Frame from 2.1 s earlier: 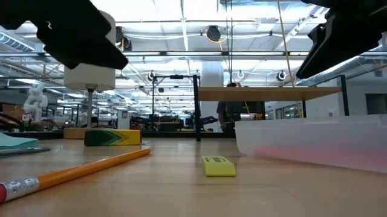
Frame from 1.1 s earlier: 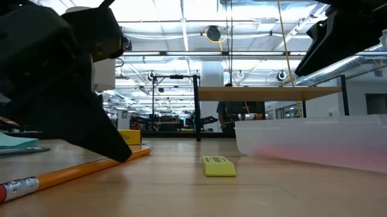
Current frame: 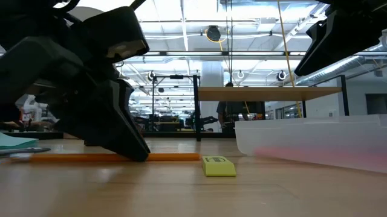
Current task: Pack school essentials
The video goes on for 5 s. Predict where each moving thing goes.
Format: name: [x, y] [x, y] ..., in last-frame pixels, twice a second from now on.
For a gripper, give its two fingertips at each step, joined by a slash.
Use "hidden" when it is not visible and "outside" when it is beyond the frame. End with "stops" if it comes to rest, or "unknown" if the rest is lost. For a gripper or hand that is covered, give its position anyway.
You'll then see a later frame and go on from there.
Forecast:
orange pencil: [112, 157] [120, 156] [120, 156] [114, 152] [109, 128] [115, 101] [133, 82] [146, 71] [161, 68] [181, 68] [202, 68]
robot's left gripper: [144, 163]/[143, 165] [141, 167]/[139, 170] [136, 170]/[132, 177] [133, 173]/[133, 175] [135, 131]/[135, 132] [139, 97]/[138, 97] [153, 76]/[152, 76] [172, 65]/[171, 65] [174, 63]/[173, 63] [173, 63]/[173, 63] [173, 60]/[170, 55]
robot's right gripper: [300, 72]/[296, 72] [300, 72]/[296, 72] [300, 72]/[296, 72] [300, 71]/[296, 71] [299, 71]/[295, 71] [280, 46]/[277, 48] [245, 18]/[244, 25] [206, 49]/[207, 54] [199, 64]/[199, 66] [199, 65]/[199, 65] [226, 59]/[226, 59]

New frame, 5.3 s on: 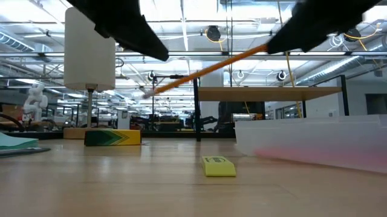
orange pencil: [214, 68] [303, 83] [359, 95] [340, 94] [309, 88] [309, 81] [312, 78] hidden hidden hidden hidden
robot's left gripper: [168, 57]/[168, 53] [160, 65]/[160, 63] [162, 67]/[163, 64] [165, 65]/[166, 63] [166, 64]/[168, 61] [166, 64]/[168, 61] [167, 63]/[168, 60] [166, 63]/[168, 60] [166, 63]/[168, 60] [165, 65]/[166, 62] [147, 82]/[149, 80]
robot's right gripper: [270, 51]/[269, 52] [358, 27]/[356, 29] outside outside [358, 61]/[357, 62] [359, 54]/[358, 55] [360, 46]/[360, 48] [372, 71]/[372, 72] [381, 83]/[380, 89] [359, 69]/[354, 78] [315, 28]/[310, 34]

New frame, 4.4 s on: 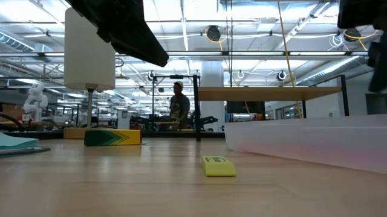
pink-handled scissors: [18, 153] [18, 153] [18, 153] [18, 153] [18, 153] [14, 152] [4, 151] [12, 133] [50, 62] [91, 15] [135, 10]
robot's left gripper: [166, 64]/[168, 60] [153, 77]/[155, 75] [106, 105]/[102, 102] outside outside outside outside outside outside outside outside
robot's right gripper: [377, 79]/[373, 88] [318, 30]/[313, 37] [315, 28]/[310, 35] [315, 28]/[311, 35] [313, 21]/[308, 28] [313, 21]/[308, 28] [314, 21]/[308, 28] [316, 21]/[310, 29] [313, 13]/[307, 22] outside/[292, 3] outside

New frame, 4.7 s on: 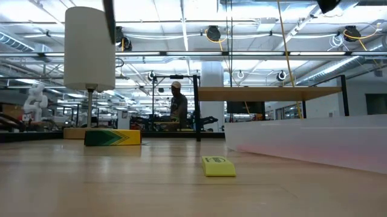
pink-handled scissors: [108, 10] [153, 10] [198, 10] [211, 14] [224, 19] [229, 16] [237, 19] [246, 15] [249, 20] [268, 29] [287, 37]
robot's left gripper: outside outside outside outside outside outside outside outside [175, 8]/outside outside outside
robot's right gripper: outside outside outside outside/[237, 5] [231, 0]/[215, 20] [224, 17]/[217, 25] [227, 25]/[226, 26] [248, 24]/[247, 24] [263, 33]/[263, 34] [299, 37]/[298, 39] [301, 50]/[301, 51]

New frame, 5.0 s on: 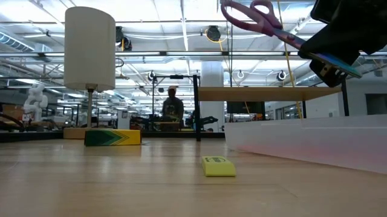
pink-handled scissors: [287, 37] [298, 60] [309, 83] [319, 104] [326, 115] hidden hidden hidden hidden hidden hidden
robot's right gripper: [301, 50]/[301, 51] [302, 63]/[302, 64] [324, 79]/[324, 80] [347, 106]/[348, 107] [353, 117]/[354, 118] [340, 113]/[346, 118] [347, 90]/[353, 100] [351, 99]/[357, 109] [323, 91]/[328, 100] [296, 53]/[298, 82] [305, 85]/[317, 101]

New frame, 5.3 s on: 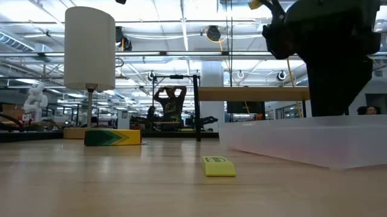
robot's left gripper: outside outside outside outside outside outside [151, 37]/[151, 27] [96, 95]/[99, 82] [130, 122]/[133, 114] [178, 113]/[184, 108] [201, 97]/[228, 82]
robot's right gripper: [318, 123]/[329, 126] [326, 144]/[333, 143] [327, 145]/[330, 145] [315, 127]/[318, 128] [315, 129]/[319, 130] [318, 132]/[326, 134] [273, 53]/[273, 59] [253, 50]/[252, 50] [237, 51]/[238, 55] [257, 28]/[255, 42] [264, 20]/[263, 36]

